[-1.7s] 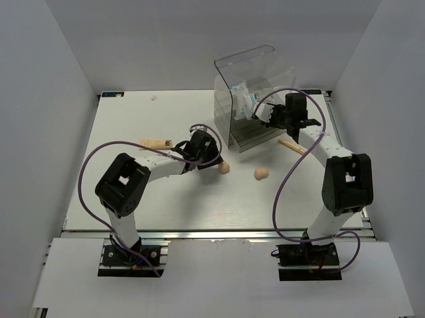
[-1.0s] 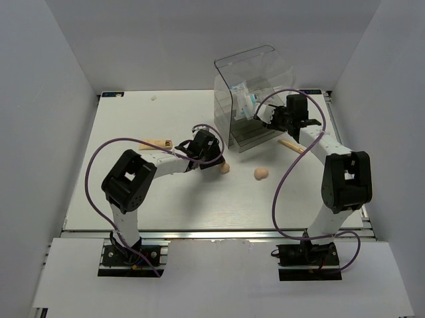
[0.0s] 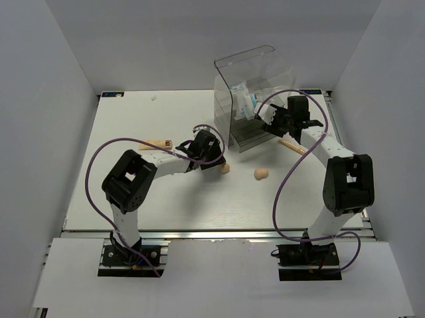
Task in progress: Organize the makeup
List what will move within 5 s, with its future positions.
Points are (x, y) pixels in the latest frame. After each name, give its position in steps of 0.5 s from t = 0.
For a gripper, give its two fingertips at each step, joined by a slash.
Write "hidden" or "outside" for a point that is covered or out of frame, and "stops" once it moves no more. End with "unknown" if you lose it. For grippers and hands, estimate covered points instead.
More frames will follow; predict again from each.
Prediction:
orange teardrop makeup sponge: (224, 168) (224, 168) (224, 168) (225, 168) (231, 156) (251, 134) (209, 141) stops
peach gourd-shaped makeup sponge: (261, 174) (261, 174) (261, 174) (261, 174) (261, 174) (261, 174) (261, 174) (261, 174) (261, 174) (260, 173) (261, 150)
robot's left gripper: (214, 164)/(225, 161) (215, 165)/(226, 161) (215, 165)/(226, 161) (226, 161)/(226, 161) (232, 146)/(232, 146) (251, 126)/(251, 126) (250, 126)/(251, 127) (244, 118)/(254, 124) (186, 126)/(201, 122) (176, 151)/(188, 141) (190, 150)/(200, 139)
robot's right gripper: (271, 128)/(276, 116) (270, 130)/(276, 119) (271, 124)/(277, 114) (271, 128)/(278, 118) (277, 128)/(285, 118) (278, 134)/(288, 125) (281, 136)/(291, 127) (276, 151)/(290, 135) (265, 180)/(268, 161) (257, 177)/(256, 165) (260, 143)/(260, 142)

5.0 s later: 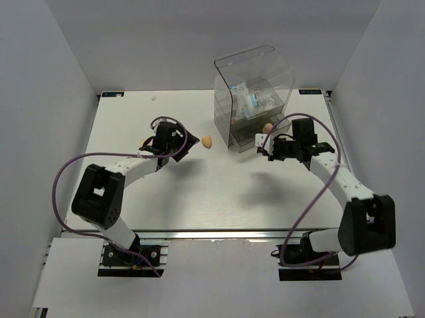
orange teardrop makeup sponge: (207, 141) (207, 141) (207, 141) (207, 142) (226, 136) hidden hidden hidden (247, 134) stops
peach gourd-shaped makeup sponge: (262, 152) (251, 139) (252, 133) (258, 133) (257, 133) (257, 133) hidden (258, 133) stops
robot's left gripper: (188, 151)/(198, 140) (196, 147)/(206, 137) (199, 143)/(207, 134) (204, 144)/(210, 140) (203, 147)/(205, 146) (251, 125)/(254, 126) (241, 131)/(249, 137) (237, 121)/(245, 124) (207, 127)/(222, 128) (199, 136)/(215, 136) (199, 137)/(214, 136)
robot's right gripper: (260, 151)/(260, 150) (249, 135)/(251, 123) (249, 132)/(252, 117) (257, 131)/(265, 116) (273, 123)/(288, 110) (286, 122)/(300, 118) (284, 127)/(298, 123) (275, 119)/(285, 118) (270, 120)/(279, 117) (264, 128)/(274, 124) (266, 125)/(272, 123)

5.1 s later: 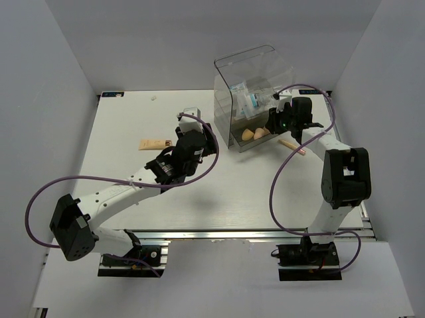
orange teardrop makeup sponge: (248, 135) (246, 134) (247, 136) (247, 136) (247, 136) (247, 136) (246, 134) (240, 122) stops
peach gourd-shaped makeup sponge: (259, 133) (257, 134) (260, 134) (260, 134) (260, 134) (260, 134) (259, 133) hidden (252, 125) stops
clear organizer drawer: (257, 129) (257, 129) (257, 129) (257, 129) (257, 129) (257, 129) (256, 127) (250, 117) stops
robot's left gripper: (199, 137)/(214, 136) (198, 137)/(214, 136) (198, 138)/(213, 137) (197, 139)/(213, 137) (197, 139)/(213, 137) (205, 141)/(205, 141) (202, 141)/(202, 141) (200, 142)/(200, 142) (198, 144)/(198, 144) (191, 144)/(191, 144) (191, 146)/(191, 146)
robot's right gripper: (267, 126)/(271, 125) (267, 123)/(267, 123) (267, 119)/(268, 120) (269, 120)/(278, 125) (275, 118)/(282, 119) (274, 143)/(274, 143) (267, 141)/(268, 139) (258, 138)/(263, 124) (261, 133)/(261, 133) (251, 144)/(257, 146) (250, 136)/(253, 142)

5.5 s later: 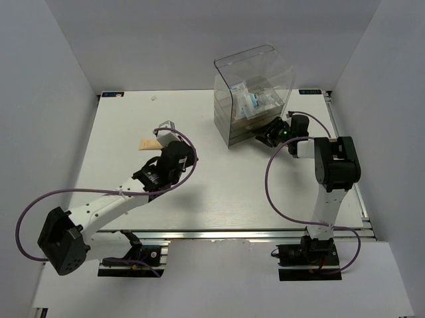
slim beige makeup tube: hidden hidden hidden hidden hidden (292, 147) (292, 147) (292, 147) (293, 151) (296, 148) (264, 136)
clear organizer drawer: (249, 125) (249, 125) (249, 125) (251, 127) (256, 135) stops
robot's left gripper: (193, 149)/(193, 148) (194, 149)/(195, 149) (194, 150)/(195, 150) (194, 149)/(195, 149) (188, 150)/(198, 146) (175, 146)/(186, 135) (173, 154)/(182, 143) (169, 160)/(177, 148) (168, 160)/(176, 148) (167, 159)/(174, 147) (165, 156)/(170, 142)
robot's right gripper: (253, 132)/(256, 136) (254, 131)/(255, 134) (254, 131)/(255, 132) (258, 135)/(258, 135) (264, 143)/(267, 147) (275, 147)/(283, 140) (294, 154)/(302, 142) (293, 152)/(299, 142) (294, 154)/(296, 152) (301, 152)/(302, 149) (270, 136)/(270, 133)

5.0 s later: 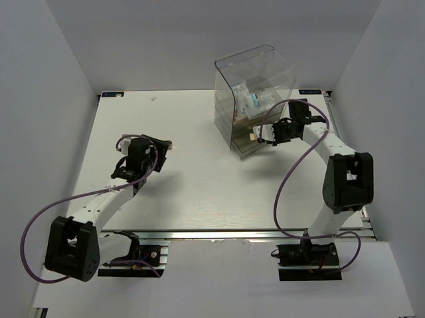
wide beige makeup tube: (155, 144) (155, 144) (155, 144) (155, 146) (186, 130) (240, 146) hidden hidden (254, 140) (252, 140) (247, 136)
clear organizer drawer: (256, 136) (256, 136) (256, 136) (256, 136) (256, 136) (256, 136) (256, 136) (256, 136) (256, 136) (256, 135) (252, 128)
robot's left gripper: (165, 157)/(170, 143) (166, 153)/(169, 138) (166, 150)/(168, 135) (165, 148)/(165, 146) (185, 138)/(188, 136) (241, 162)/(244, 165) (253, 143)/(255, 147) (242, 128)/(251, 140) (240, 120)/(240, 120) (185, 146)/(191, 145) (164, 158)/(175, 152)
robot's right gripper: (271, 137)/(271, 134) (267, 129)/(266, 121) (268, 130)/(278, 113) (269, 139)/(281, 123) (285, 126)/(301, 114) (296, 118)/(314, 110) (309, 117)/(328, 111) (308, 118)/(326, 112) (291, 133)/(291, 133) (270, 155)/(270, 155) (264, 148)/(266, 135)

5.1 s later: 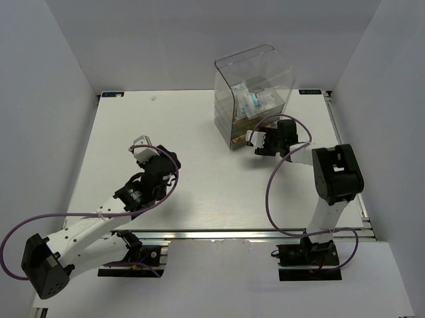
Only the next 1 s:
robot's right gripper: (263, 147)/(266, 133) (262, 139)/(263, 129) (272, 140)/(274, 138)

